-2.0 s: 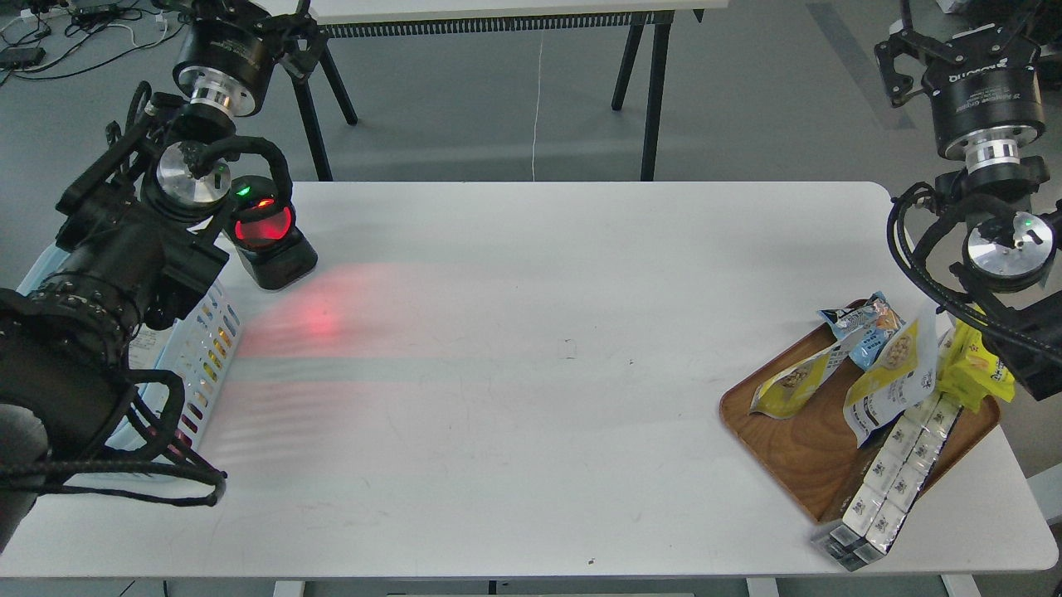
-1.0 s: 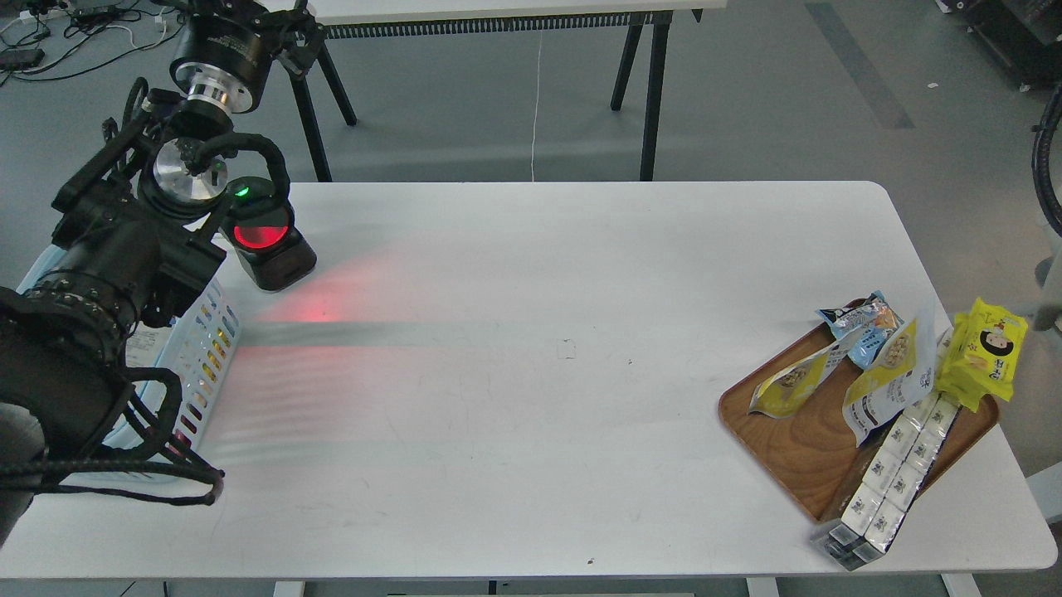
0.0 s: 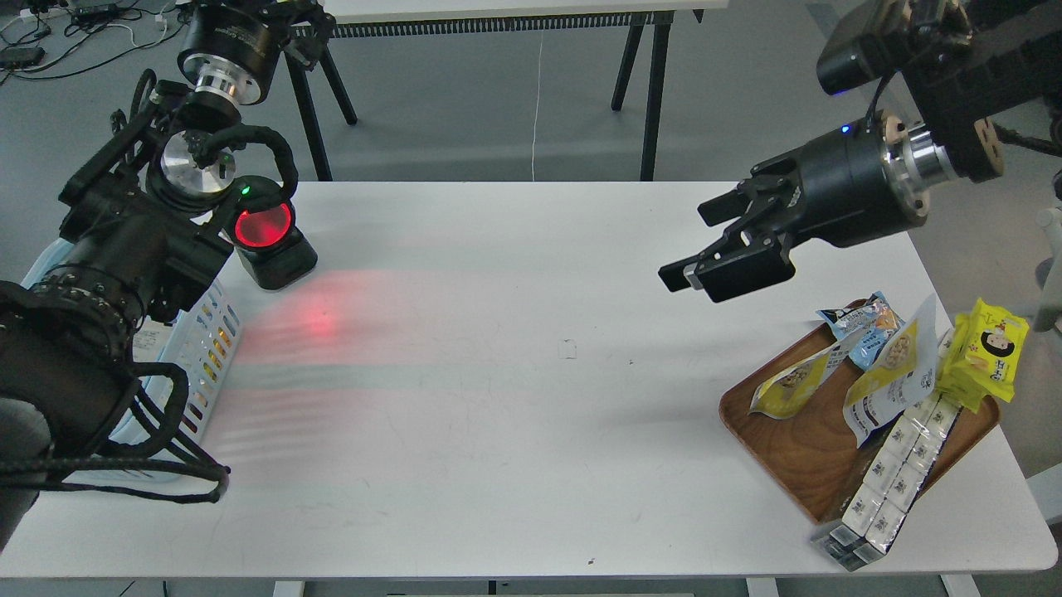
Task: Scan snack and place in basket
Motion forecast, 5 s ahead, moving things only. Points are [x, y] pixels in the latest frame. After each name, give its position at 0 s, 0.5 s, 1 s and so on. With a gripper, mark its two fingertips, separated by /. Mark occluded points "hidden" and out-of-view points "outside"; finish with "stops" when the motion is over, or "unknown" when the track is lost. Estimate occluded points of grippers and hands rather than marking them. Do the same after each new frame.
yellow and white snack pouch: [803, 376] [803, 376] [803, 376] [802, 375] [788, 360] [737, 303] [631, 280] [542, 311] [502, 348] [496, 361] [516, 352]
robot's right gripper: [663, 258]/[701, 200] [772, 366]/[776, 285] [818, 378]/[818, 322] [819, 354]/[820, 327] [816, 343]/[816, 343] [774, 284]/[774, 284] [657, 249]/[657, 249] [558, 285]/[558, 285] [515, 321]/[515, 320] [505, 333]/[505, 329] [498, 336]/[498, 292]

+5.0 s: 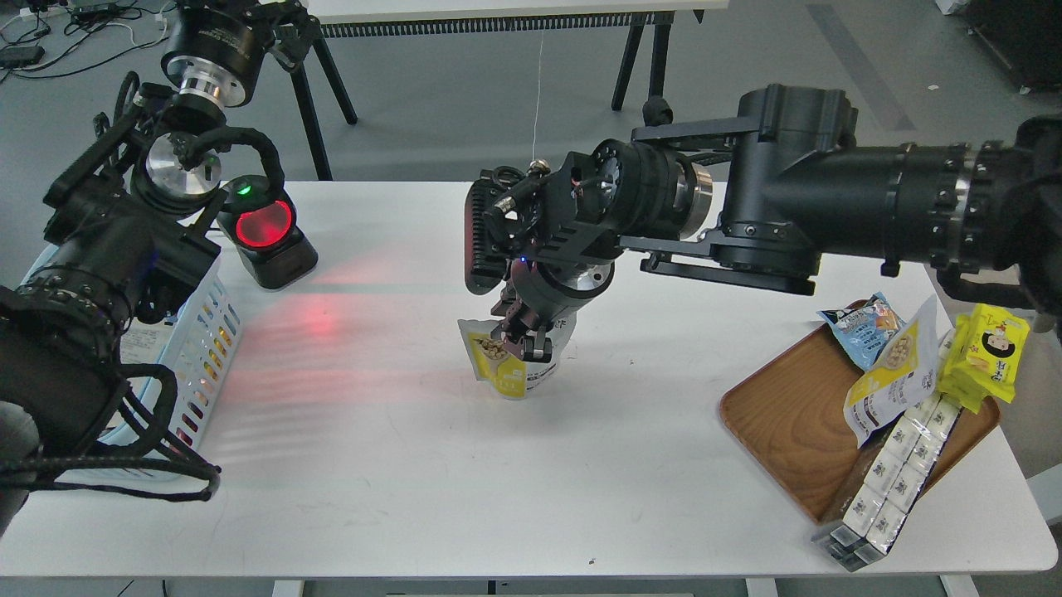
yellow and white snack pouch: [516, 352] [516, 352] [516, 352] [516, 352] [516, 352] [516, 352] [516, 352] [521, 353] [490, 331] [457, 307] [376, 277]
robot's left gripper: outside outside outside outside outside [640, 224]/[599, 157] [541, 355]/[523, 291] [527, 342]/[520, 320] [524, 326]/[524, 326] [490, 290]/[490, 290] [364, 242]/[364, 242]
robot's right gripper: [498, 335]/[498, 291] [485, 267]/[510, 191] [564, 71]/[609, 69] outside outside outside/[912, 29] outside/[904, 26] outside/[905, 25] stops

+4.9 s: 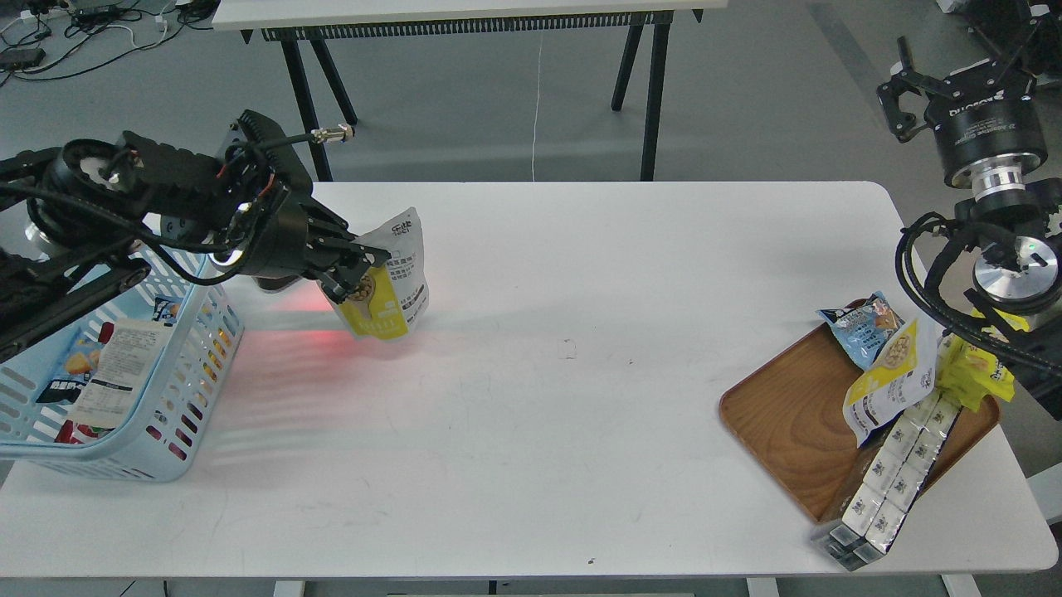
yellow and white snack pouch: [380, 279] [358, 269] [337, 260] [329, 247] [330, 239] [318, 215] [306, 192] [245, 155] [79, 211] [65, 253] [117, 285]
robot's left gripper: [380, 248]/[380, 248] [328, 229]/[328, 229] [330, 228]/[330, 228] [328, 212]/[328, 212] [326, 207]/[326, 207] [343, 215]/[343, 215] [343, 193]/[343, 193] [218, 121]/[218, 121] [48, 175]/[47, 175] [23, 223]/[21, 223] [49, 230]/[19, 227]
robot's right gripper: outside/[915, 25] outside/[910, 26] outside/[907, 24] outside/[907, 13] outside outside outside outside outside outside outside

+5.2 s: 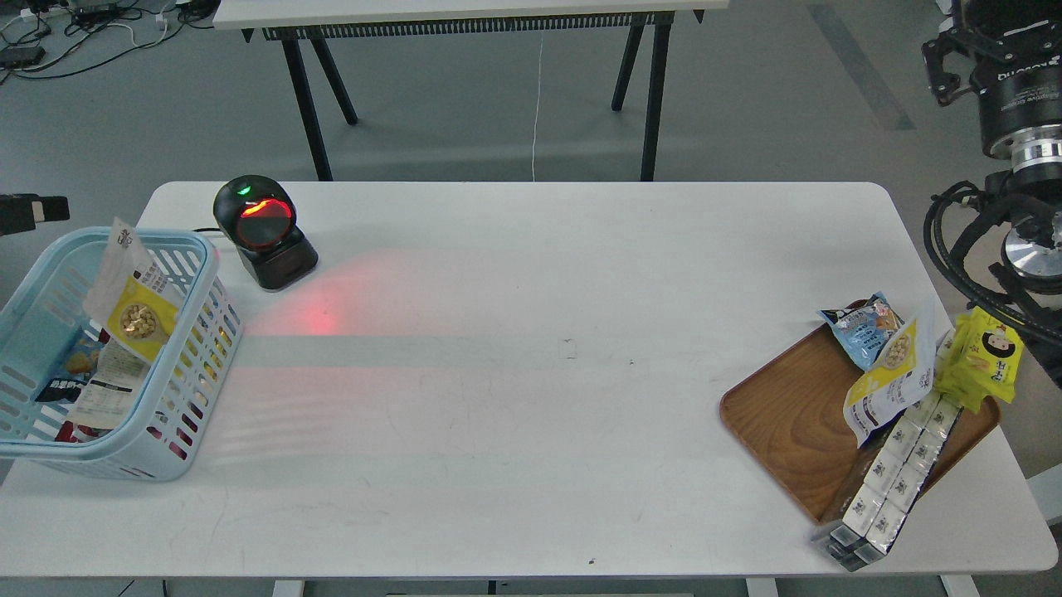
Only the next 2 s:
robot's left gripper: [60, 206]/[4, 200] outside outside outside outside
robot's right gripper: outside outside outside outside/[968, 7] outside/[936, 22]

